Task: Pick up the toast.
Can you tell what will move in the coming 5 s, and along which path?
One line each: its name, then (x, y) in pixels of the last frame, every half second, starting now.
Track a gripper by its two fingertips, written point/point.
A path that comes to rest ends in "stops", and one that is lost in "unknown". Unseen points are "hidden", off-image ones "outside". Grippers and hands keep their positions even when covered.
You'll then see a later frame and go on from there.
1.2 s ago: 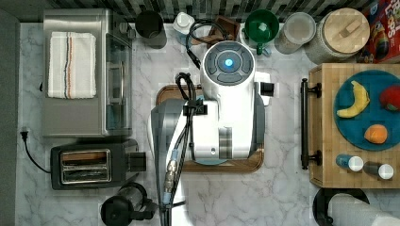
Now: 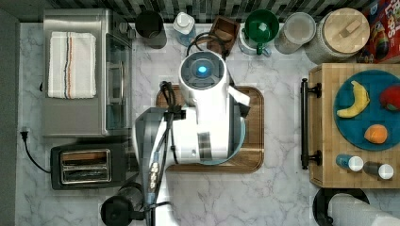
gripper: (203, 118)/(201, 113) (176, 125)/(174, 118) (140, 141)/(138, 116) (95, 152)/(90, 120) (65, 158)/(62, 124) (69, 152)/(70, 121) (73, 159)/(77, 129) (72, 154)/(76, 131) (73, 152)/(74, 145) (76, 152)/(77, 147) (78, 155)/(78, 149)

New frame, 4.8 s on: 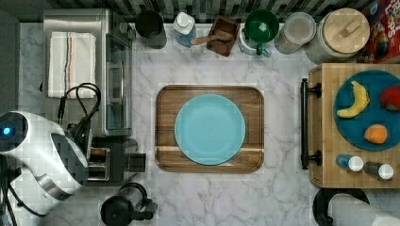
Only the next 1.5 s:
gripper: (77, 153)/(77, 147) (75, 156)/(75, 151) (68, 162)/(68, 155) (88, 145)/(87, 138)

